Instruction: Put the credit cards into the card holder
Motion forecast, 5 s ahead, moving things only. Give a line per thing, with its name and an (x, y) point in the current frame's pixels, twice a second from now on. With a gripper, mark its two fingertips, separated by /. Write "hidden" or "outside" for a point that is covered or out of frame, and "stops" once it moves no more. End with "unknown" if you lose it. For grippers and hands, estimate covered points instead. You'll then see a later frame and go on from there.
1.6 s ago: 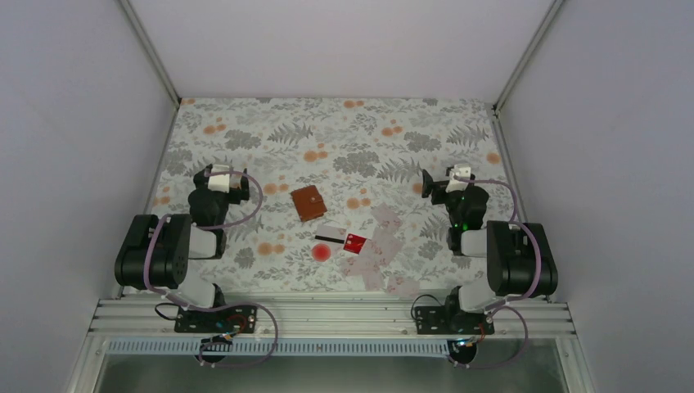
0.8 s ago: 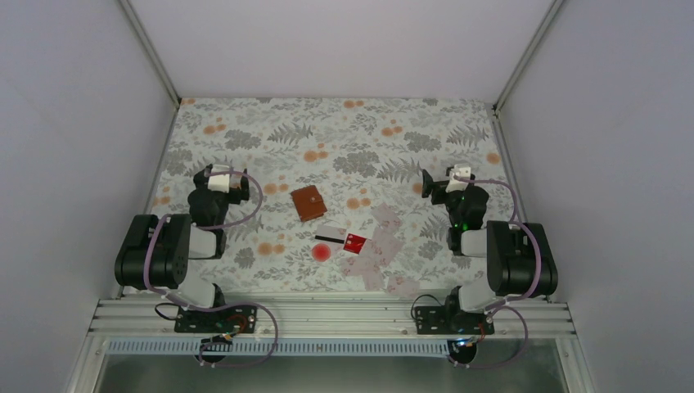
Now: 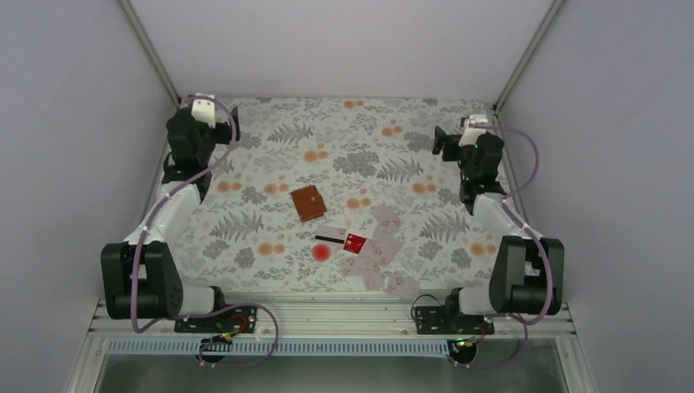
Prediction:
robot's left gripper: (199, 105)/(236, 109) (180, 73)/(218, 67) (208, 110)/(241, 99) (251, 187)/(279, 180) (266, 202)/(288, 196) (276, 205)/(294, 199) (282, 196)/(298, 192) (284, 199)/(298, 195) (287, 199)/(300, 196) stops
robot's right gripper: (437, 127)/(471, 128) (452, 78)/(489, 79) (426, 80)/(457, 83) (344, 141)/(373, 137) (309, 177)/(338, 169) (306, 194)/(327, 188) (306, 198)/(322, 193) (308, 203)/(323, 198) (310, 202)/(322, 198) (312, 200)/(321, 196) (315, 198)/(323, 195)

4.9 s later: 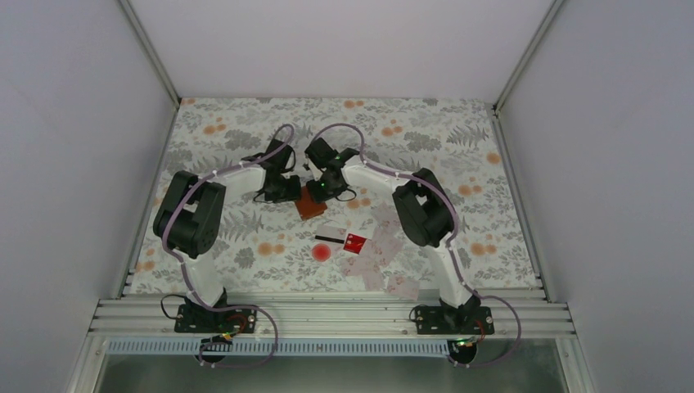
brown leather card holder: (310, 202) (311, 201) (313, 200) (313, 200) (313, 200) (317, 196) (324, 189) (329, 185) (325, 197) stops
robot's left gripper: (290, 199)/(299, 198) (291, 199)/(300, 199) (293, 196)/(303, 196) (294, 195)/(304, 195) (294, 194)/(304, 195) (294, 194)/(305, 195) (294, 193)/(314, 196) (299, 184)/(324, 184) (305, 185)/(327, 184) (308, 189)/(331, 187) (310, 192)/(332, 191)
robot's right gripper: (314, 198)/(323, 195) (329, 193)/(339, 190) (329, 193)/(340, 190) (331, 190)/(335, 188) (332, 187)/(338, 185) (330, 193)/(333, 193) (334, 188)/(335, 188) (332, 176)/(333, 176) (336, 184)/(337, 184) stops

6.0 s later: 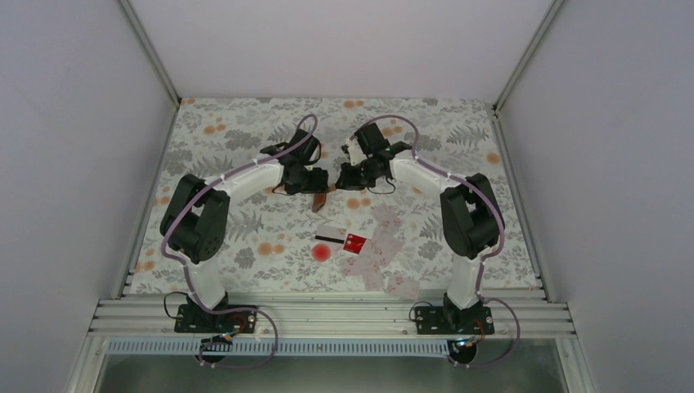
brown leather card holder: (320, 195) (321, 194) (318, 194) (315, 195) (314, 194) (310, 187) (310, 182) (314, 181) (320, 187) (322, 191) (322, 193)
robot's left gripper: (304, 188)/(326, 188) (298, 187)/(320, 188) (294, 189)/(310, 190) (298, 195)/(303, 195) (300, 193)/(301, 193) (298, 187)/(299, 187) (300, 181)/(301, 180) (305, 178)/(307, 178) (309, 179)/(310, 179) (309, 188)/(310, 187) (310, 191)/(311, 191)
robot's right gripper: (338, 185)/(339, 185) (339, 186)/(340, 186) (341, 189)/(342, 189) (344, 198)/(345, 198) (345, 197)/(354, 197) (332, 185)/(346, 187) (327, 171)/(334, 173) (318, 176)/(321, 178) (322, 183)/(325, 185) (329, 193)/(331, 194) (331, 195)/(334, 196)

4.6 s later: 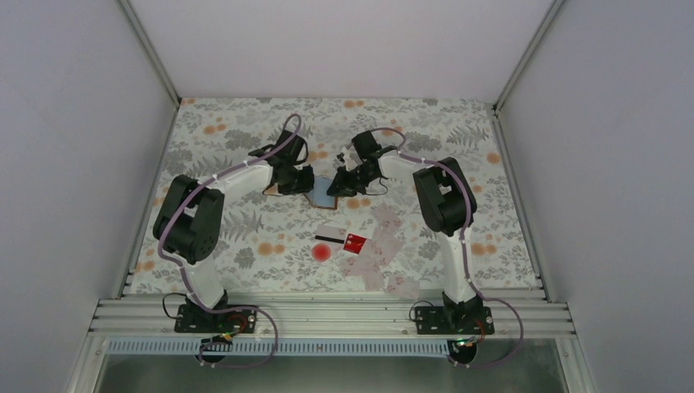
robot's left gripper: (310, 188)/(311, 188) (309, 190)/(310, 190) (310, 192)/(310, 192) (299, 197)/(308, 196) (282, 195)/(304, 195) (299, 170)/(319, 180) (318, 175)/(337, 185) (333, 170)/(351, 178) (346, 190)/(365, 204) (368, 209)/(393, 230) (361, 222)/(386, 243)
robot's right gripper: (329, 193)/(331, 194) (331, 195)/(335, 196) (330, 196)/(333, 196) (331, 200)/(334, 200) (331, 200)/(334, 200) (331, 200)/(334, 200) (334, 198)/(338, 198) (336, 189)/(341, 189) (366, 206)/(393, 207) (410, 194)/(443, 204) (430, 176)/(460, 193)

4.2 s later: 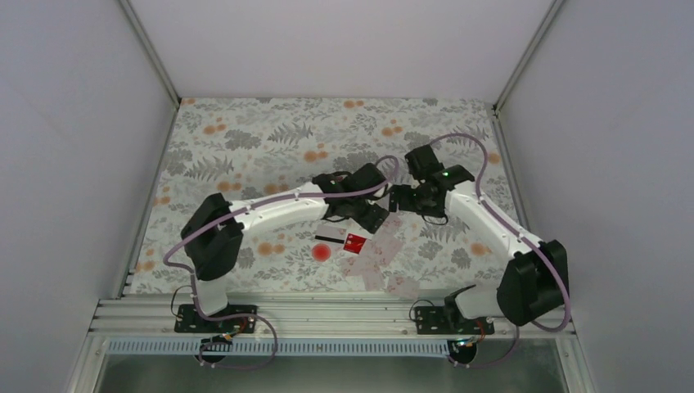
robot's left gripper: (360, 203)/(382, 221) (363, 218)/(387, 239) (366, 229)/(391, 249) (376, 233)/(402, 253) (370, 245)/(396, 263) (373, 250)/(390, 262) (373, 249)/(389, 260) (376, 239)/(392, 250) (368, 233)/(384, 244) (368, 235)/(384, 246) (371, 230)/(387, 240)
robot's right gripper: (391, 204)/(425, 208) (423, 186)/(455, 200) (431, 172)/(462, 190) (428, 178)/(458, 195) (428, 180)/(459, 197) (424, 181)/(455, 197) (423, 180)/(453, 196) (420, 179)/(449, 195) (394, 199)/(405, 208) (389, 204)/(397, 212) (389, 212)/(394, 217)

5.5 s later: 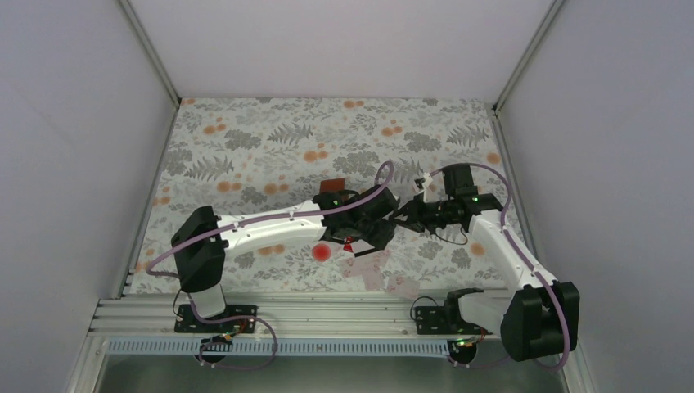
pale pink patterned card: (387, 228) (384, 214) (380, 197) (380, 163) (384, 141) (386, 130) stops
robot's left gripper: (375, 226)/(392, 236) (367, 220)/(395, 237) (337, 186)/(362, 200) (347, 169)/(355, 175) (359, 147)/(365, 150) (361, 144)/(367, 147) (361, 143)/(367, 146) stops
robot's right gripper: (390, 219)/(391, 220) (389, 217)/(389, 217) (385, 195)/(386, 195) (387, 158)/(387, 158) (390, 135)/(390, 135) (393, 126)/(393, 125) stops

